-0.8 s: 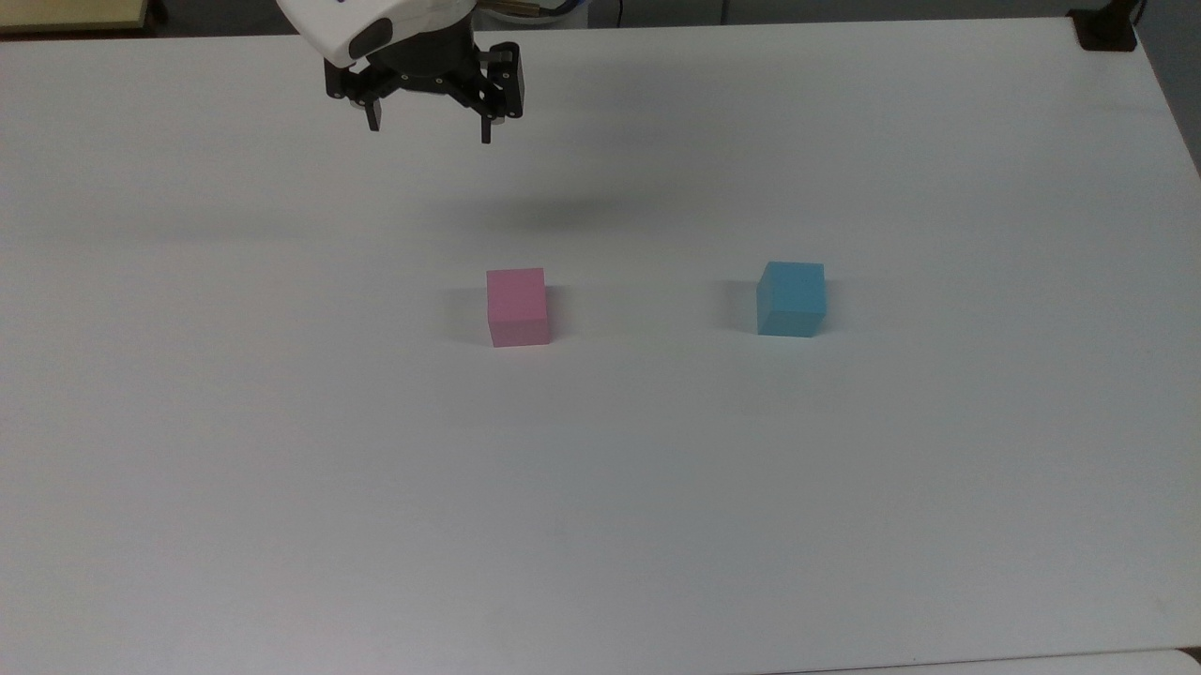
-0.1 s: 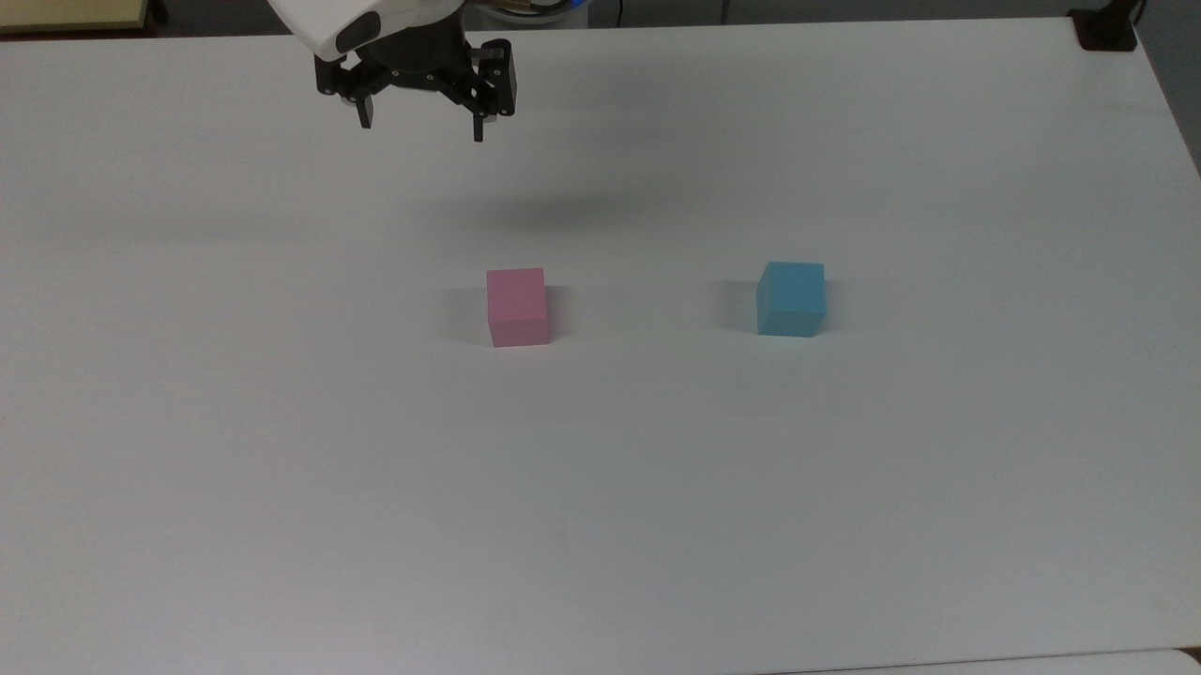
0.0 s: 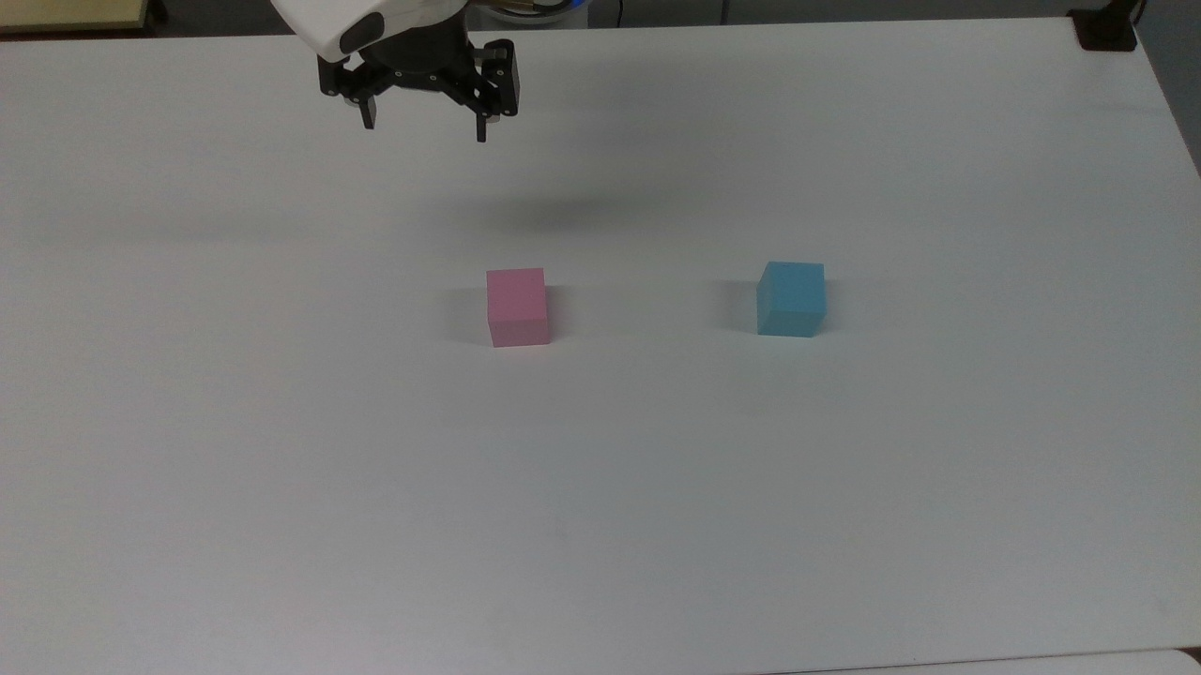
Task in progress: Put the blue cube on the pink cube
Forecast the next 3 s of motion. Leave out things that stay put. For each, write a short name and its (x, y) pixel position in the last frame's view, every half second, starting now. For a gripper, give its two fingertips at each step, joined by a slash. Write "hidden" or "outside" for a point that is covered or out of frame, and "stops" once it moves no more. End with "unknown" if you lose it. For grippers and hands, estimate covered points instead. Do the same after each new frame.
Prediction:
blue cube: (792, 300) (792, 300) (792, 300) (795, 302) (773, 290) (609, 242) (519, 245)
robot gripper: (370, 128)/(480, 141) (560, 181)/(661, 183) (741, 234)/(832, 227) (762, 287)/(841, 284) (742, 283)/(807, 276) (573, 235)/(644, 233) (487, 239)/(553, 239)

